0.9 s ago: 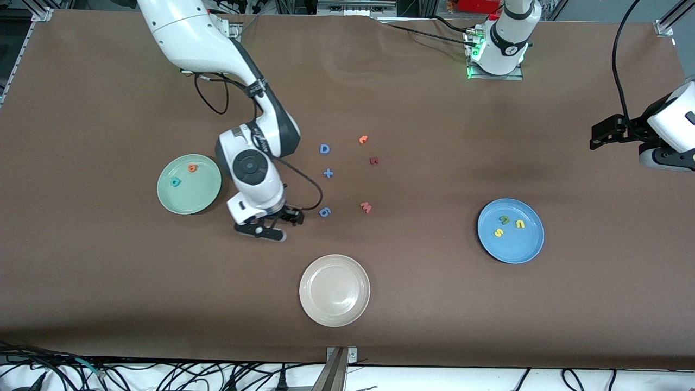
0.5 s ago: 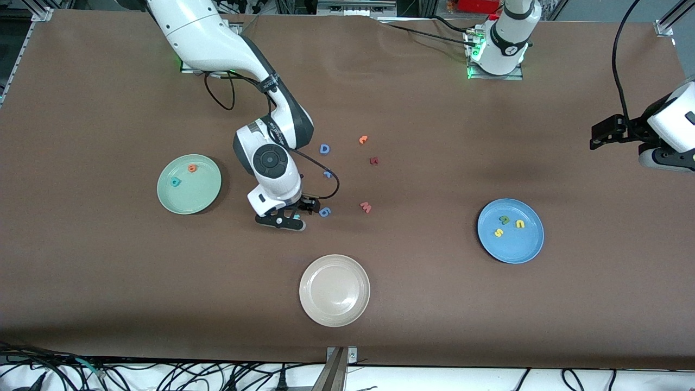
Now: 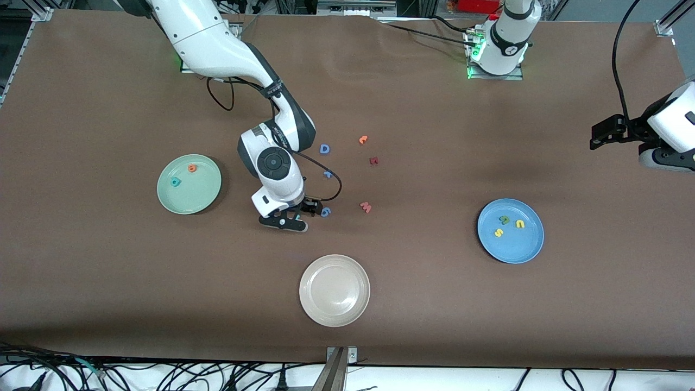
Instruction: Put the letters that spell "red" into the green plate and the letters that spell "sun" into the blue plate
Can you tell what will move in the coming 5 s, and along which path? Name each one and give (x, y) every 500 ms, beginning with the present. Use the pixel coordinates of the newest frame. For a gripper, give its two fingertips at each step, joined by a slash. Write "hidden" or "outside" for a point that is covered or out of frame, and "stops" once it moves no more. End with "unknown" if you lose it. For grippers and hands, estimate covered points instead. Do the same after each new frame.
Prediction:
robot's right gripper: (285, 209)/(312, 213) (290, 213)/(305, 216) (286, 219)/(301, 222) (287, 220)/(302, 223) (291, 221)/(306, 225) (292, 221)/(307, 224) (292, 221)/(306, 224) (295, 222)/(297, 222) (290, 218)/(293, 219) (237, 207)/(241, 208) (185, 193)/(188, 193)

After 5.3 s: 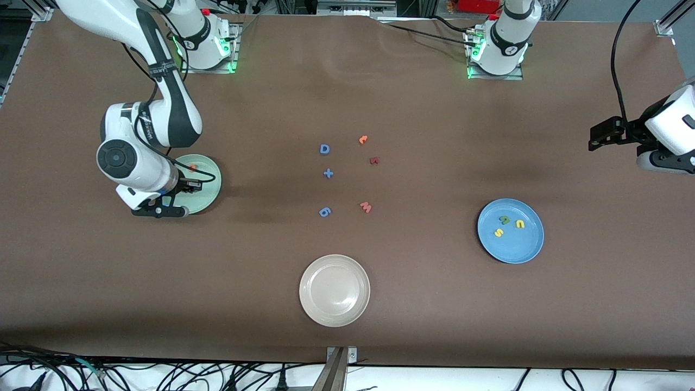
robot's right gripper: (187, 190)/(191, 190) (193, 184)/(196, 185) (177, 186)/(195, 187) (138, 178)/(167, 181) (98, 167)/(136, 172) (76, 165)/(116, 171) (75, 187)/(117, 189) (78, 194)/(118, 197) stops

